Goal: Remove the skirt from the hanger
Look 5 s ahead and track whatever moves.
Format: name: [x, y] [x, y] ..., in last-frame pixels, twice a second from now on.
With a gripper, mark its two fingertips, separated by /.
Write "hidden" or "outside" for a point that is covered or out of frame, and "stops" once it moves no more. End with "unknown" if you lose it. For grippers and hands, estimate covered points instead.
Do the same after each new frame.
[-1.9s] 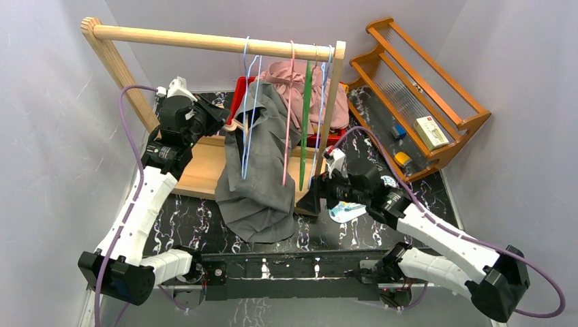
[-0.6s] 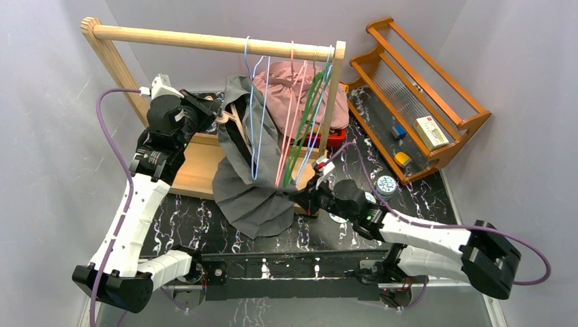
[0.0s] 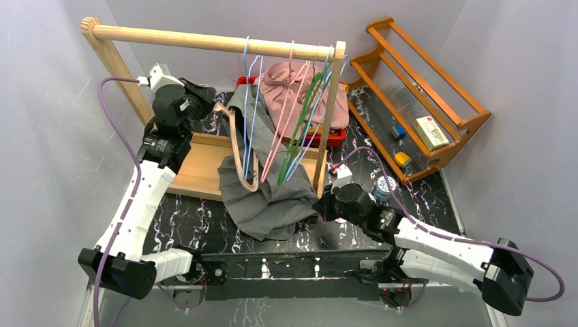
beige wooden hanger: [242, 143] [234, 176] [211, 196] [183, 186] [200, 183] [220, 181] [240, 179] [247, 179] [246, 182] [244, 180] [242, 173]
pink wire hanger: [286, 112] [285, 109] [284, 107] stops
robot's left gripper: [210, 89]/[210, 88] [219, 121]/[220, 121] [204, 134]/[205, 133] [160, 128]/[162, 128] [180, 76]/[182, 76] [202, 127]/[203, 126] [220, 136]/[221, 136] [220, 138]/[221, 137] [223, 139]/[224, 139] [207, 150]/[229, 142] [215, 187]/[230, 183]
robot's right gripper: [314, 206]/[314, 206] [311, 182]/[311, 182] [312, 182]/[312, 182] [314, 183]/[314, 183] [305, 184]/[322, 180] [294, 188]/[311, 179] [256, 193]/[270, 195] [252, 183]/[259, 187] [252, 183]/[256, 187] [250, 177]/[252, 179] [246, 172]/[248, 175]

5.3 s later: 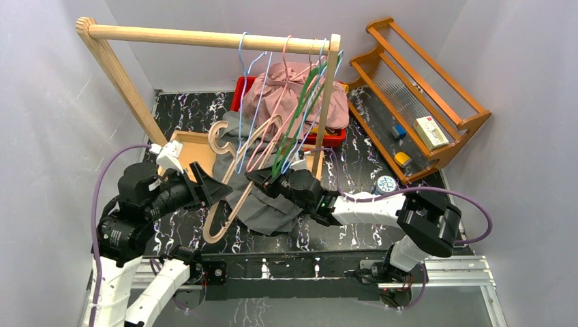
grey skirt: [259, 176] [259, 176] [259, 176] [258, 176] [257, 176] [257, 176] [256, 173] [262, 177] [285, 185] [295, 188] [307, 180]
beige wooden hanger: [240, 173] [236, 174] [200, 147] [217, 85] [216, 78] [210, 90] stops
light blue wire hanger: [252, 105] [251, 104] [250, 103] [248, 101] [246, 101] [244, 100] [250, 98] [244, 89] [249, 95] stops
pink wire hanger: [282, 104] [283, 105] [283, 105] [281, 104] [281, 105] [278, 101] [270, 96] [285, 99] [305, 101] [297, 99] [283, 97]
green plastic hanger: [299, 113] [301, 112] [300, 112] [299, 111] [300, 109] [303, 104] [295, 103] [303, 105] [317, 108] [309, 105] [298, 103]
light blue wire hanger: [312, 108] [312, 108] [312, 109] [312, 108] [310, 107] [309, 103] [304, 99] [308, 102] [327, 104] [322, 103] [311, 102]
robot's left gripper: [219, 190]/[231, 187] [222, 179]/[223, 179] [177, 160]/[179, 160] [194, 93]/[196, 93] [212, 91]/[213, 91] [201, 96]/[233, 100] [154, 114]/[191, 111] [159, 122]/[194, 117] [163, 116]/[197, 110] [160, 111]/[194, 104] [160, 112]/[194, 105]
robot's right gripper: [246, 173]/[248, 175] [247, 170]/[250, 176] [264, 180]/[284, 179] [285, 195]/[307, 184] [282, 196]/[301, 180] [265, 180]/[285, 166] [257, 172]/[279, 163] [270, 175]/[272, 174] [288, 176]/[288, 176] [309, 187]/[309, 187] [323, 189]/[323, 189]

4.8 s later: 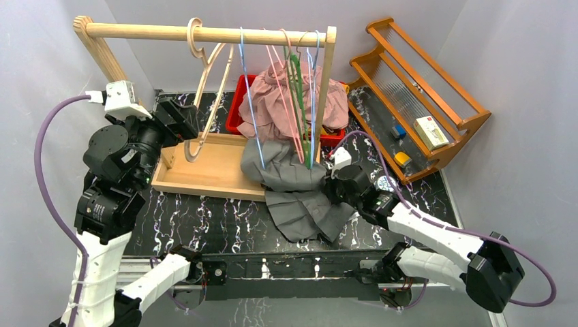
grey skirt: [297, 189] [319, 169] [338, 140] [348, 95] [330, 84] [300, 95] [282, 98] [277, 98] [279, 98] [283, 98] [287, 98]
beige wooden hanger: [206, 90] [206, 92] [206, 93] [204, 92] [204, 91] [203, 90] [199, 90] [198, 91] [197, 93] stops
light blue wire hanger: [250, 99] [246, 98] [243, 97] [241, 95] [250, 97] [250, 99] [247, 99] [247, 103] [243, 103] [240, 102] [239, 101]
pink wire hanger: [285, 98] [281, 96] [278, 96] [278, 98] [281, 100] [286, 100] [284, 102] [280, 106] [273, 107] stops
light blue wire hanger: [313, 102] [307, 102] [304, 101] [304, 101] [313, 102] [315, 102] [314, 104] [308, 107] [304, 110] stops
robot's left gripper: [160, 112]/[194, 105] [161, 112]/[195, 106] [148, 123]/[182, 116] [147, 127]/[181, 120] [141, 129]/[175, 121] [143, 128]/[177, 120] [145, 128]/[179, 120] [145, 129]/[179, 121] [136, 124]/[171, 116] [121, 110]/[158, 102] [129, 76]/[169, 71]
robot's right gripper: [323, 189]/[323, 189] [348, 139]/[348, 139] [353, 90]/[353, 90] [368, 42]/[368, 42] [338, 34]/[338, 34] [300, 43]/[300, 43] [308, 37]/[308, 37] [307, 89]/[307, 89] [301, 90]/[319, 96] [350, 105]/[375, 109] [384, 84]/[419, 75]

